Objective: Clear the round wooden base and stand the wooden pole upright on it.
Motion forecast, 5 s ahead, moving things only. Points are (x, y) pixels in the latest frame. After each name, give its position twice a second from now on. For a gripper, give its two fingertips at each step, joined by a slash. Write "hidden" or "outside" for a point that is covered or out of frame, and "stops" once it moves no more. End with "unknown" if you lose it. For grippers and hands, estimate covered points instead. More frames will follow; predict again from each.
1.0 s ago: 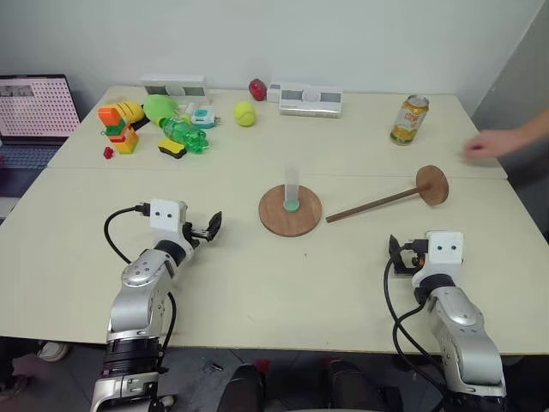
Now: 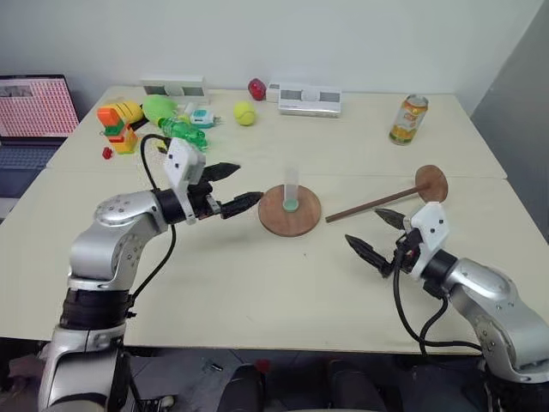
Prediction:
clear tube with green cap: (291, 189) (291, 189) (291, 189) (271, 173) (149, 167) (143, 176) (142, 178) (142, 179) (141, 180) stops
wooden pole with round top: (391, 198) (391, 198) (391, 198) (383, 196) (388, 197) (388, 197) (388, 197) (388, 197) (386, 196) (383, 196) (371, 182)
left gripper: (263, 194)/(241, 166) (286, 187)/(267, 164) (307, 180)/(292, 162) (285, 161)/(271, 151) (158, 144)/(135, 143) (151, 154)/(128, 153) (169, 160)/(136, 153) (196, 167)/(157, 150) (239, 195)/(208, 170) (281, 223)/(258, 189) (290, 234)/(270, 198)
right gripper: (345, 234)/(374, 209) (338, 230)/(368, 204) (336, 228)/(369, 201) (327, 219)/(358, 188) (292, 223)/(317, 186) (293, 223)/(317, 186) (315, 228)/(340, 201) (351, 240)/(378, 227) (369, 213)/(387, 203) (388, 185)/(396, 179) (381, 161)/(384, 157)

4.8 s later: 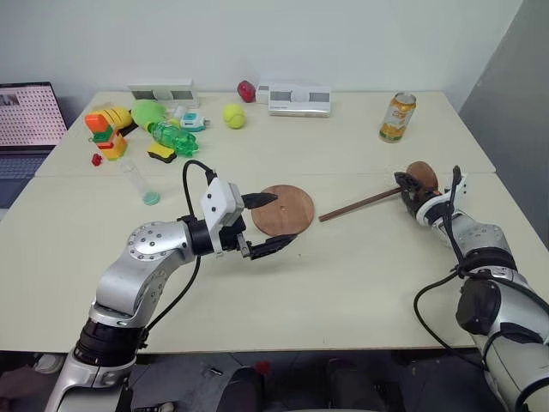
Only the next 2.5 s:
wooden pole with round top: (383, 196) (355, 162) (327, 128) (294, 137) (285, 145) (278, 151)
left gripper: (298, 234)/(279, 197) (280, 234)/(257, 200) (262, 233)/(235, 204) (252, 243)/(219, 221) (255, 241)/(221, 219) (256, 241)/(223, 218)
right gripper: (395, 177)/(398, 173) (361, 138)/(364, 133) (327, 99)/(330, 94) (286, 108)/(291, 103) (272, 119)/(277, 114) (262, 128)/(267, 123)

